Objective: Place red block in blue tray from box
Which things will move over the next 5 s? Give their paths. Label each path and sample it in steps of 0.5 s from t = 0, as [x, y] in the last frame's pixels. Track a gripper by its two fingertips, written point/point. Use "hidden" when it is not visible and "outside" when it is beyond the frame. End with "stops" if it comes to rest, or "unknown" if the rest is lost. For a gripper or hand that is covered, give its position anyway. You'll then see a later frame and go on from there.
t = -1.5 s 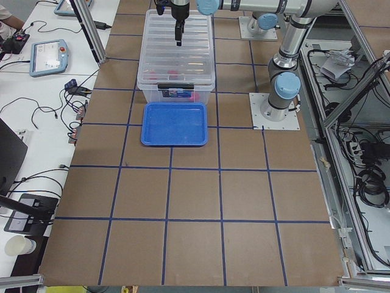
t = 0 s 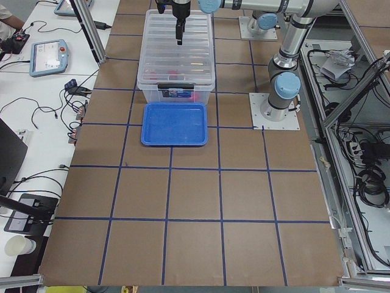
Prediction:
clear plastic box lid: [177, 46] [177, 46] [177, 46] [177, 46] [178, 42] [178, 37] [178, 32] [178, 27] [178, 23] [179, 20] [179, 20]
robot's left gripper: [180, 45]/[182, 34] [180, 46]/[182, 34] [180, 46]/[182, 34] [180, 45]/[182, 33] [178, 45]/[180, 33] [183, 45]/[185, 33] [191, 48]/[192, 36] [184, 48]/[186, 36] [180, 54]/[182, 42] [178, 59]/[182, 48] [176, 72]/[181, 61]
robot's right gripper: outside [185, 7]/outside [180, 12]/[183, 3] [178, 15]/[180, 6] [178, 12]/[180, 3] [178, 6]/outside [178, 2]/outside outside outside outside outside

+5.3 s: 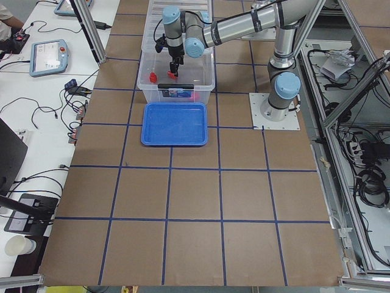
red block: hidden hidden hidden hidden hidden hidden hidden hidden hidden [173, 74] [173, 85]
robot's left gripper: [176, 76]/[181, 65] [177, 83]/[182, 72] [176, 87]/[180, 76] [176, 90]/[180, 79] [175, 94]/[179, 83] [175, 95]/[179, 84] [175, 95]/[178, 87] [175, 92]/[176, 88] [172, 88]/[173, 83] [172, 77]/[173, 73] [172, 74]/[172, 69]

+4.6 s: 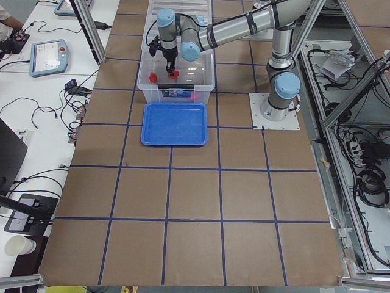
red block: [173, 74] [173, 88] [173, 101] [174, 115] [174, 119] [174, 121] stops
robot's left gripper: [172, 75]/[173, 71] [172, 77]/[172, 72] [172, 100]/[173, 94] [172, 119]/[173, 113] [173, 126]/[174, 119] [171, 116]/[173, 101] [170, 74]/[173, 61] [176, 40]/[180, 28] [177, 36]/[181, 23] [184, 40]/[187, 29] [187, 42]/[190, 30]

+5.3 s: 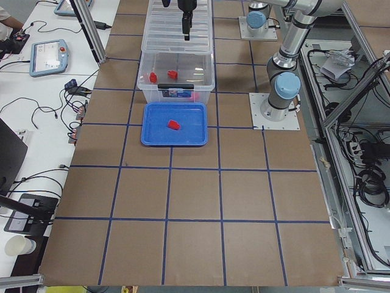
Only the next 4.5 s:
clear plastic box lid: [179, 20] [178, 25] [178, 31] [177, 37] [177, 41] [177, 43] stops
robot's left gripper: [187, 41]/[189, 29] [187, 40]/[189, 29] [186, 40]/[188, 29] [185, 41]/[187, 29] [187, 47]/[189, 35] [189, 51]/[191, 39] [184, 50]/[186, 38] stops
robot's right gripper: outside outside [181, 1]/outside [180, 7]/outside [180, 9]/[183, 1] [180, 10]/[183, 2] [180, 11]/[183, 3] [179, 11]/[183, 3] outside outside

